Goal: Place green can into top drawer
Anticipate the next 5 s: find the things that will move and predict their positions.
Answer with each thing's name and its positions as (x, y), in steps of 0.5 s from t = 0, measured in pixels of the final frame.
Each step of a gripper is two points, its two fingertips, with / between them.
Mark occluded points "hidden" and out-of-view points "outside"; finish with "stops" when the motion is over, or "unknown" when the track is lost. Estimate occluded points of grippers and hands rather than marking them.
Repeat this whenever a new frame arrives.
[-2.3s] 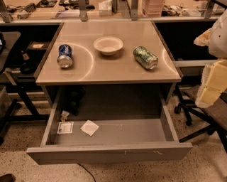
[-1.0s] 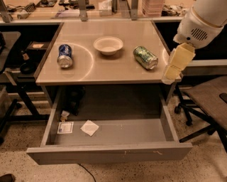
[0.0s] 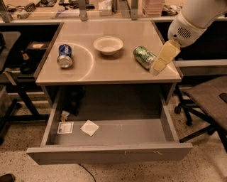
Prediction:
robot gripper with yellow fingers: (154, 73)/(170, 38) (148, 70)/(165, 38) (143, 67)/(160, 37) (138, 65)/(155, 37) (134, 63)/(151, 37) (132, 61)/(148, 36) (132, 63)/(147, 39) (133, 64)/(147, 44) (135, 64)/(145, 50) (137, 63)/(144, 53) (137, 62)/(144, 52)

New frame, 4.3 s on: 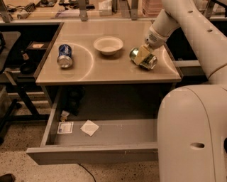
green can: (143, 59) (143, 58) (143, 57) (149, 57) (154, 63) (159, 68) (160, 74) (159, 84) (153, 97) (150, 101) (144, 109)
robot gripper with yellow fingers: (137, 64)/(144, 54) (137, 63)/(144, 53) (137, 62)/(144, 52) (142, 62)/(150, 52) (148, 68)/(156, 57) (153, 74)/(160, 62) (153, 80)/(161, 68) (151, 90)/(160, 78) (146, 103)/(154, 91) (144, 107)/(151, 96) (138, 114)/(145, 103)

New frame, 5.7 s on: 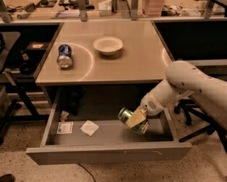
green can: (133, 121) (129, 122) (124, 124) (120, 126) (115, 129) (111, 131) (108, 132) (111, 132) (112, 131) stops
robot gripper with yellow fingers: (128, 126)/(135, 116) (124, 127)/(130, 117) (119, 129)/(126, 119) (114, 132)/(121, 122) (110, 134)/(116, 124) (105, 137)/(112, 127) (102, 138)/(110, 128) (105, 138)/(112, 127) (106, 137)/(113, 127) (106, 137)/(114, 126) (106, 138)/(115, 125)

